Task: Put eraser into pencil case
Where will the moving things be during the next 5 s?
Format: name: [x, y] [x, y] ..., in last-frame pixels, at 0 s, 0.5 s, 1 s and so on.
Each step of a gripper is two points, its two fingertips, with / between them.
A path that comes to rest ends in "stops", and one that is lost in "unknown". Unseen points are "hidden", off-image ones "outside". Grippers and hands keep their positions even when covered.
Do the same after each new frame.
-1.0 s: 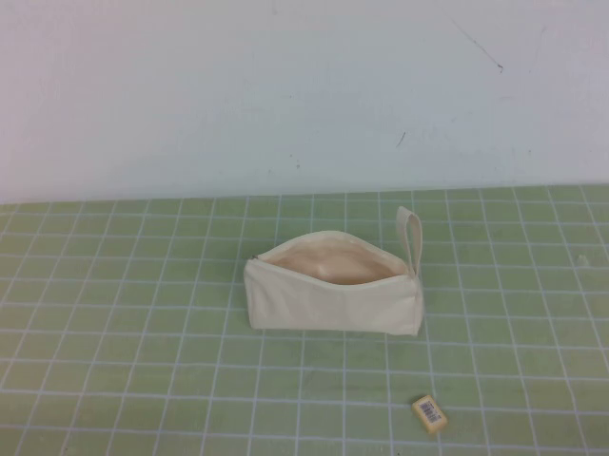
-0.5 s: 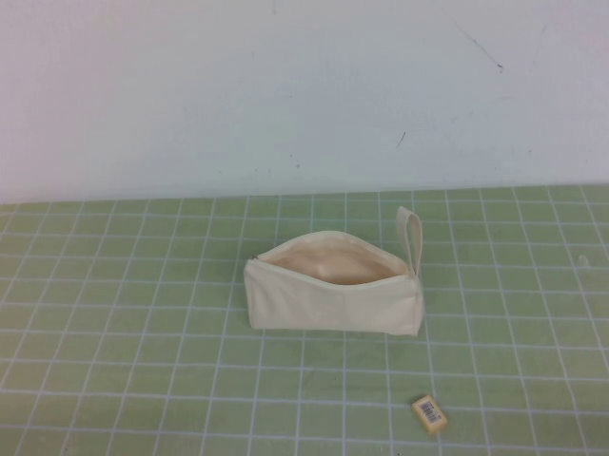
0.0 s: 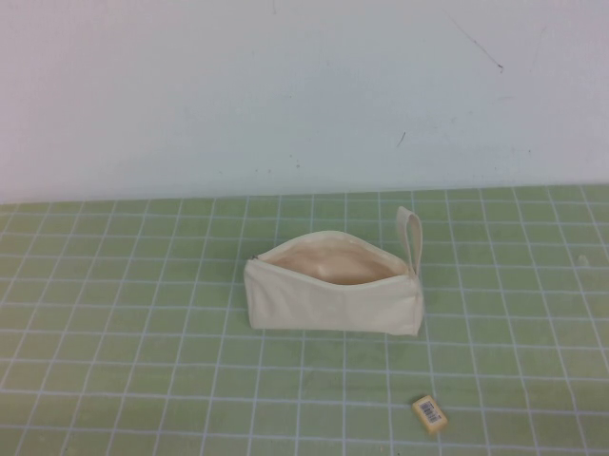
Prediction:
small yellow eraser: [430, 414] [430, 414] [430, 414] [430, 414] [430, 414] [429, 415] [426, 423] [423, 432] [423, 433] [423, 433] [406, 400]
robot's right gripper: outside outside outside outside [483, 405]/[483, 405] [413, 412]/[434, 390] [412, 414]/[422, 405] [401, 368]/[401, 368] [413, 367]/[413, 367] [437, 433]/[438, 428] [414, 438]/[426, 406]

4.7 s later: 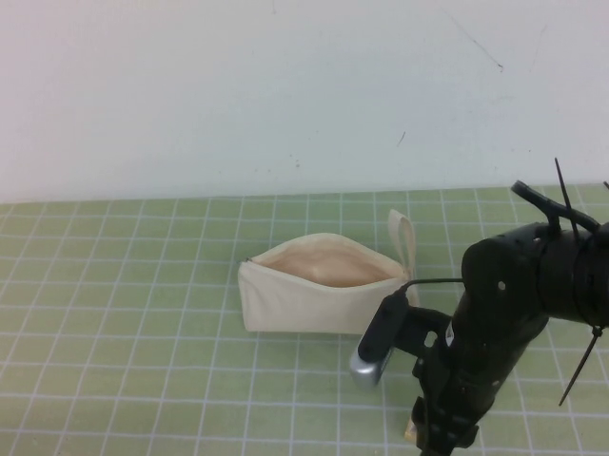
small yellow eraser: [422, 433] [395, 379] [368, 324] hidden hidden hidden hidden hidden hidden hidden hidden
robot's right gripper: [429, 446]/[437, 421] [420, 454]/[431, 422] [405, 421]/[412, 405] [318, 246]/[329, 227] [362, 216]/[368, 206] [521, 120]/[521, 119] outside outside outside outside outside

